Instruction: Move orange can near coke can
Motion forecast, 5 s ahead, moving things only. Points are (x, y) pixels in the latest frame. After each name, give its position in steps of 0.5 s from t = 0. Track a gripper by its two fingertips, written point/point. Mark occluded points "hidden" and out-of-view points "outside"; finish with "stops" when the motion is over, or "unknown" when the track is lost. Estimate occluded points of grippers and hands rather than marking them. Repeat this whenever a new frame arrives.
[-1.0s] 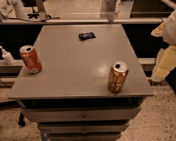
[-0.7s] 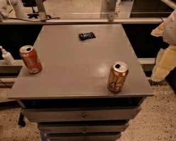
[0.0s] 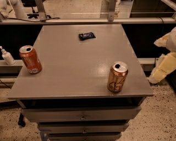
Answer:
orange LaCroix can: (117, 77) (117, 77) (117, 77) (117, 77) (117, 77) (117, 77) (115, 72) (114, 67) (114, 67) (105, 65) (91, 61)
robot gripper: (151, 81)/(155, 43) (144, 86)/(150, 52) (135, 92)/(142, 58) (125, 99)/(133, 63) (116, 100)/(124, 65) (107, 90)/(114, 71) (105, 80)/(109, 68) (104, 74)/(108, 63) (104, 74)/(108, 63) (95, 72)/(99, 61) (81, 67)/(85, 56)

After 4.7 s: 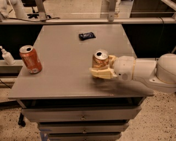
orange LaCroix can: (100, 64) (86, 59) (73, 56) (63, 55) (54, 58) (51, 59) (49, 59) (49, 58) stops
robot gripper: (90, 70)/(95, 60) (76, 65)/(81, 55) (64, 62)/(68, 52) (54, 62)/(58, 52) (46, 66)/(49, 55) (43, 66)/(46, 56) (41, 65)/(45, 55) (40, 66)/(44, 54) (40, 70)/(44, 52) (41, 74)/(49, 49) (48, 74)/(59, 45)

